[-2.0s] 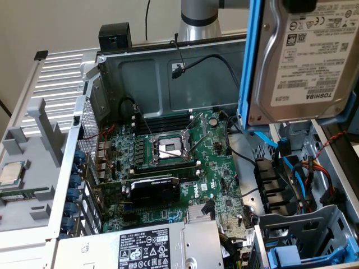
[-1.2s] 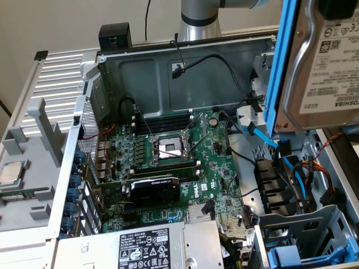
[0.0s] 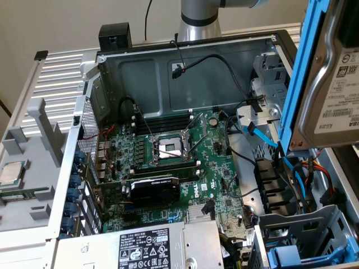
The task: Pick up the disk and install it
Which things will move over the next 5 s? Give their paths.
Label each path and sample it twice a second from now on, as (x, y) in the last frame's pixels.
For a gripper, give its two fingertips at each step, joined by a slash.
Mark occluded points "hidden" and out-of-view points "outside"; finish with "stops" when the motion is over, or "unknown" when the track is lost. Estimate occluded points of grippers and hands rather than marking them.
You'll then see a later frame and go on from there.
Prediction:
hard disk in blue caddy: (346, 63) (345, 70) (345, 71) (345, 72) (343, 76) (340, 85) (338, 94) (335, 104) (332, 113) (329, 122) (326, 132)
black two-finger gripper: (355, 46)/(343, 35) (352, 56)/(340, 44) (352, 57)/(340, 45) (352, 58)/(340, 46) (351, 64)/(339, 52) (348, 76)/(336, 63) (345, 88)/(333, 75) (342, 101)/(330, 86) (339, 113)/(328, 97) (336, 124)/(325, 108) (332, 135)/(322, 120)

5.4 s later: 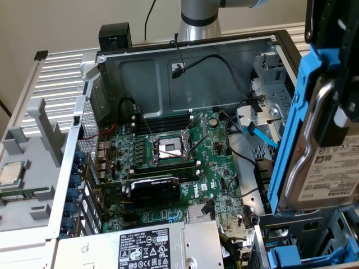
hard disk in blue caddy: (324, 139) (323, 143) (321, 147) (319, 152) (318, 156) (316, 160) (315, 164) (314, 166) (314, 167) stops
black two-finger gripper: (330, 145)/(320, 128) (328, 149)/(318, 133) (326, 154)/(316, 138) (324, 159)/(314, 142) (322, 164)/(313, 147) (320, 169)/(311, 152) (319, 173)/(310, 156) (319, 175)/(309, 158) (318, 176)/(309, 159) stops

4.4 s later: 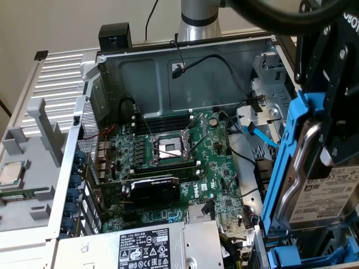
hard disk in blue caddy: (314, 168) (314, 168) (314, 169) (314, 170) (314, 170) (314, 171) (314, 171) (314, 173) (313, 174) stops
black two-finger gripper: (318, 177)/(309, 160) (318, 178)/(309, 161) (318, 179)/(309, 161) (318, 179)/(309, 162) (318, 180)/(309, 163) (318, 181)/(309, 163) (318, 182)/(309, 164) (318, 183)/(308, 166) (317, 184)/(308, 167) stops

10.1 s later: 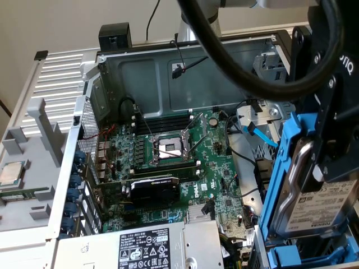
hard disk in blue caddy: (309, 181) (309, 181) (309, 182) (309, 182) (309, 182) (309, 182) (309, 182) (303, 214) (300, 236) stops
black two-finger gripper: (311, 191)/(302, 173) (311, 191)/(302, 174) (311, 191)/(302, 174) (311, 191)/(302, 174) (311, 191)/(302, 174) (311, 191)/(302, 174) (311, 191)/(302, 174) (313, 194)/(295, 162) (315, 197)/(290, 153) stops

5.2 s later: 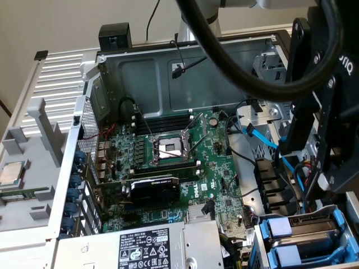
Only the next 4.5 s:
black two-finger gripper: (316, 198)/(290, 152) (321, 196)/(297, 149) (327, 193)/(303, 146) (332, 190)/(310, 142) (335, 188)/(314, 141) (337, 187)/(318, 140) (339, 186)/(321, 139) (339, 186)/(322, 141) (339, 187)/(323, 142) (339, 187)/(324, 144)

